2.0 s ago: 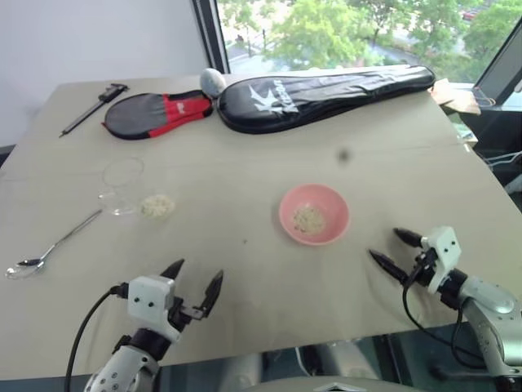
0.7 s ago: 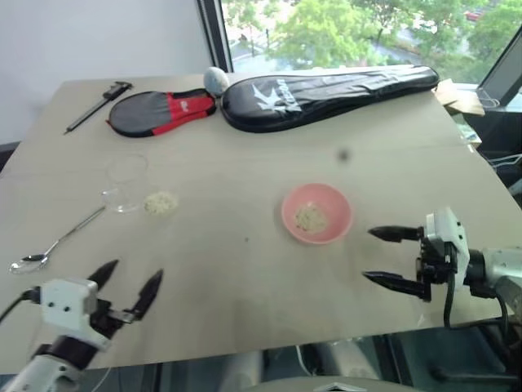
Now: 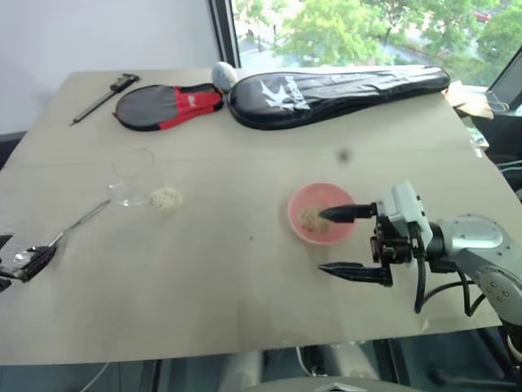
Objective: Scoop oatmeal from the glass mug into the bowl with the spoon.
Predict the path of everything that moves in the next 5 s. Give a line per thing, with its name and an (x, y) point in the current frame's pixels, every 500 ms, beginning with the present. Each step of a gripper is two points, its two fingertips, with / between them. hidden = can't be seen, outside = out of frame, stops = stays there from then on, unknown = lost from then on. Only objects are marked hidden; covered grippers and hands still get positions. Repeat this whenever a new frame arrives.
metal spoon: (55, 242) (63, 235) (62, 236) hidden (223, 76) (256, 93) (258, 117) (262, 120) (289, 118) (316, 115) (319, 118)
left gripper: (12, 235)/(56, 246) (51, 231)/(77, 238) (60, 244)/(63, 245) (2, 196)/(5, 198) (148, 122)/(152, 126) (234, 110)/(239, 115) (241, 124)/(248, 131) (222, 128)/(242, 146) (146, 170)/(175, 176) (69, 212)/(108, 206) (95, 190)/(132, 192)
right gripper: (318, 267)/(318, 214) (312, 256)/(317, 207) (312, 256)/(321, 209) (308, 252)/(315, 203) (265, 154)/(286, 126) (240, 92)/(265, 88) (254, 81)/(263, 86) (264, 87)/(271, 88) (296, 87)/(302, 89) (328, 87)/(332, 90) (331, 91)/(334, 94)

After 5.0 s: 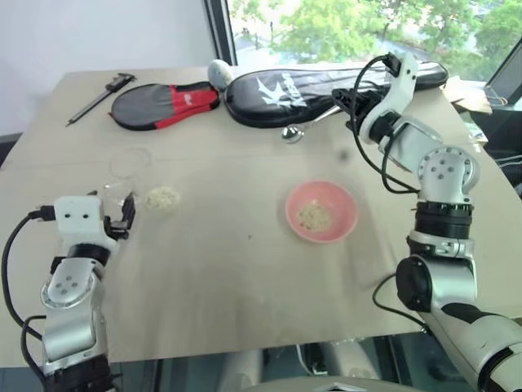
metal spoon: (319, 118) (321, 122) (318, 120) (288, 134) (269, 150) (273, 158) (285, 160) (302, 140) (313, 141) (322, 139) (332, 133)
glass mug with oatmeal: (144, 184) (146, 181) (161, 176) (215, 167) (256, 164) (261, 165) (270, 165) (278, 163) (281, 162) stops
left gripper: (95, 190)/(132, 192) (120, 185)/(126, 185) (123, 168)/(130, 169) (185, 153)/(191, 156) (232, 146)/(237, 150) (239, 147)/(245, 151) (252, 145)/(257, 149) (259, 140)/(263, 144) (259, 137)/(264, 141) stops
right gripper: (331, 91)/(334, 94) (334, 100)/(337, 100) (330, 96)/(334, 97) (290, 108)/(294, 108) (261, 126)/(265, 125) (265, 141)/(269, 139) (285, 136)/(289, 135) (310, 110)/(314, 109) (330, 113)/(334, 114) (347, 116)/(350, 117) (358, 108)/(361, 109)

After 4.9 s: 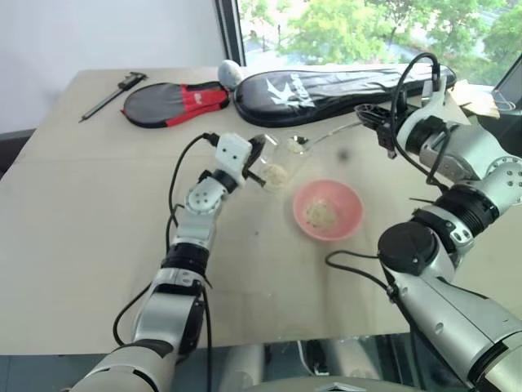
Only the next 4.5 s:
metal spoon: (329, 134) (342, 131) (360, 152) (356, 178) (354, 184) (343, 166) (316, 125) (276, 128) (259, 161) (259, 161)
glass mug with oatmeal: (282, 160) (281, 159) (275, 157) (274, 157) (273, 157) (268, 159) (259, 164) (254, 169) stops
left gripper: (261, 135)/(266, 139) (259, 136)/(263, 140) (254, 132)/(259, 136) (252, 132)/(257, 136) (252, 133)/(256, 137) (244, 139)/(249, 142) (230, 150)/(237, 153) (223, 158)/(230, 160) (223, 160)/(228, 161) (216, 162)/(229, 163)
right gripper: (355, 109)/(358, 109) (369, 105)/(372, 106) (385, 124)/(387, 126) (373, 147)/(376, 146) (359, 152)/(362, 151) (342, 133)/(345, 131) (323, 81)/(327, 79) (277, 88)/(282, 86) (249, 80)/(263, 75) (278, 72)/(290, 69)

